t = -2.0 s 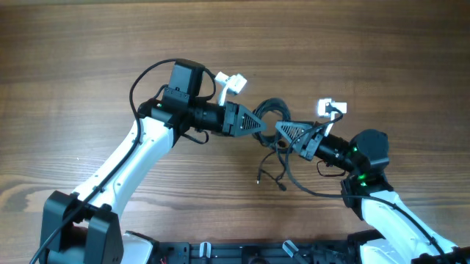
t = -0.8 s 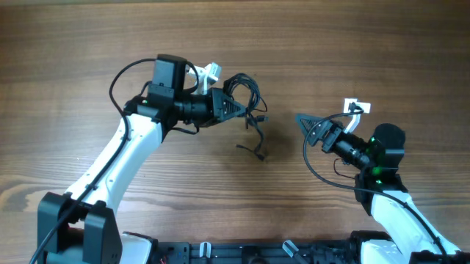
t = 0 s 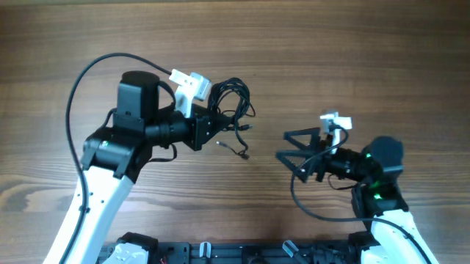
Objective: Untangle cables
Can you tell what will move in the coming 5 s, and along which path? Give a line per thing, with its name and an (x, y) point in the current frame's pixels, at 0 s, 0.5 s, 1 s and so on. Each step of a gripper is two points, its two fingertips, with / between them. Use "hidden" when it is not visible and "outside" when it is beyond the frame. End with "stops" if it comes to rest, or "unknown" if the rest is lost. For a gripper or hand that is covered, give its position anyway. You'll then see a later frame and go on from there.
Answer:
tangled black cable bundle: (232, 106) (231, 117) (238, 109) (226, 115) (223, 120) (233, 127) (247, 135) (253, 134) (253, 134) (253, 147) (261, 143)
robot's left gripper: (228, 119)/(228, 120) (225, 125)/(226, 126) (233, 117)/(234, 118) (210, 120)/(211, 120) (215, 129)/(216, 129) (240, 157)/(240, 158) (217, 112)/(244, 120) (220, 128)/(236, 129) (235, 136)/(242, 137) (239, 160)/(239, 160) (240, 133)/(259, 133)
robot's right gripper: (277, 153)/(284, 135) (252, 133)/(269, 120) (240, 155)/(253, 143) (263, 126)/(264, 125) (253, 132)/(266, 122) (247, 140)/(253, 126) (253, 127)/(253, 126) (259, 118)/(259, 118) (259, 117)/(260, 117) (257, 125)/(257, 125) (267, 122)/(268, 122)

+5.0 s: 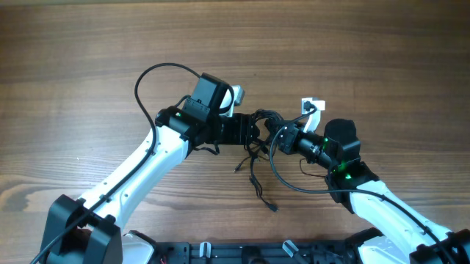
tangled black cable bundle: (261, 143) (254, 136) (256, 105) (257, 96) (258, 94) (259, 96) (260, 99) (258, 101) (253, 100) (253, 98) (246, 95)
robot's left gripper: (240, 133)/(259, 133) (253, 132)/(253, 132) (249, 99)/(249, 99) (249, 92)/(249, 92) (252, 93)/(253, 93) (253, 93)/(253, 93) (252, 94)/(252, 94) (261, 105)/(261, 105) (246, 95)/(247, 95) (246, 94)/(246, 94) (239, 90)/(239, 90)
robot's right gripper: (267, 122)/(268, 122) (261, 124)/(262, 124) (271, 123)/(283, 122) (270, 129)/(278, 126) (272, 129)/(277, 127) (272, 128)/(276, 127) (284, 119)/(295, 108) (283, 123)/(293, 107) (268, 142)/(272, 132) (267, 131)/(278, 120) (277, 144)/(301, 126)

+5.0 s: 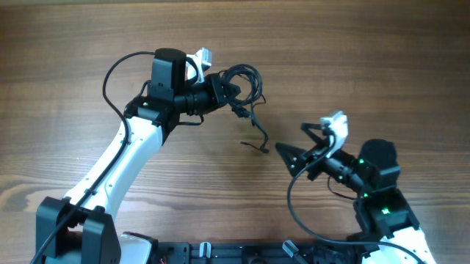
tangled black cable bundle: (246, 95) (248, 110) (253, 109) (245, 109) (250, 112) (250, 108) (255, 108) (267, 114) (276, 118) (269, 117) (256, 116)
robot's left gripper: (239, 90)/(239, 90) (241, 108)/(241, 108) (247, 105)/(247, 105) (240, 105)/(240, 105) (246, 109)/(247, 109) (248, 103)/(248, 103) (252, 100)/(252, 100) (272, 105)/(272, 105) (285, 124)/(285, 124) (280, 122)/(280, 122) (257, 123)/(257, 123)
robot's right gripper: (277, 144)/(301, 126) (264, 127)/(294, 114) (254, 143)/(277, 122) (262, 150)/(275, 119) (261, 150)/(263, 129) (260, 138)/(269, 119) (265, 128)/(265, 128) (274, 120)/(274, 120) (275, 112)/(276, 112) (276, 110)/(280, 108) (292, 133)/(294, 112)

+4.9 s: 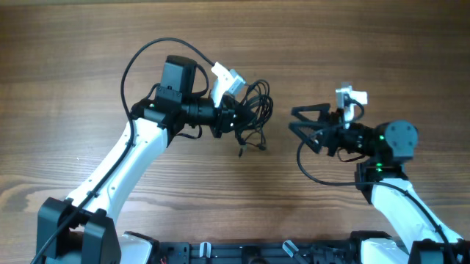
tangled black cable bundle: (254, 114) (263, 127) (272, 140) (276, 145) (279, 145) (277, 144) (274, 142) (273, 133) (275, 136) (278, 136) (278, 131)
robot's left gripper: (256, 117)/(256, 117) (272, 145)/(272, 145) (271, 148)/(271, 149) (275, 153)/(275, 153) (276, 155)/(276, 155) (268, 143)/(268, 143) (274, 151)/(274, 151) (267, 125)/(267, 125) (275, 140)/(275, 140) (279, 133)/(280, 140) (262, 105)/(280, 119)
robot's right gripper: (291, 125)/(293, 112) (287, 126)/(294, 105) (286, 118)/(293, 103) (279, 116)/(295, 109) (352, 90)/(373, 104) (289, 125)/(299, 105) (284, 121)/(301, 110) (296, 121)/(304, 113) (286, 140)/(289, 124) (287, 134)/(287, 133) (288, 131)/(288, 130)

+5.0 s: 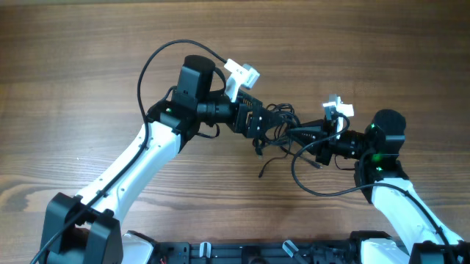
tangled black cable bundle: (278, 131) (283, 120) (287, 110) (290, 107) (290, 109) (288, 115) (287, 121) (285, 127) (279, 124) (273, 122) (267, 118)
robot's left gripper: (262, 105)/(280, 119) (254, 110)/(280, 119) (269, 126)/(288, 132) (272, 143)/(288, 146) (239, 105)/(262, 110) (255, 118)/(263, 123) (268, 121)/(268, 121) (263, 117)/(274, 123) (251, 123)/(271, 132) (267, 126)/(267, 126) (251, 112)/(251, 112)
robot's right gripper: (288, 131)/(288, 130) (291, 121)/(291, 121) (294, 115)/(294, 115) (298, 104)/(299, 103) (296, 110)/(296, 110) (290, 125)/(290, 124) (290, 125)/(290, 124) (289, 130)/(289, 128) (289, 130)/(289, 128) (289, 139)/(288, 131) (287, 131)/(293, 121)

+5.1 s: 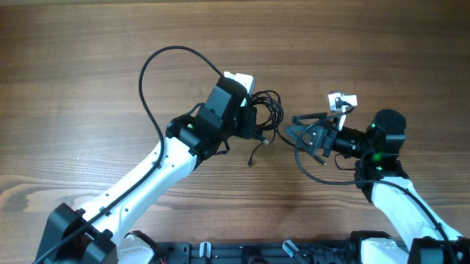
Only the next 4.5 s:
tangled black cable bundle: (267, 117) (279, 129) (279, 131) (282, 132) (276, 133) (251, 123) (264, 123) (269, 127) (272, 125) (276, 126)
robot's left gripper: (250, 112)/(251, 112) (254, 116)/(268, 120) (254, 115)/(265, 119) (259, 118)/(264, 119) (247, 128)/(248, 128) (239, 111)/(239, 111) (254, 108)/(254, 108) (267, 119)/(267, 119) (223, 97)/(223, 97) (210, 110)/(236, 109)
robot's right gripper: (287, 129)/(294, 119) (284, 123)/(284, 122) (284, 128)/(284, 127) (284, 130)/(284, 129) (283, 132)/(283, 130) (282, 134)/(286, 128) (280, 112)/(285, 130) (280, 110)/(276, 134) (280, 120)/(281, 121) (281, 123)/(281, 123)

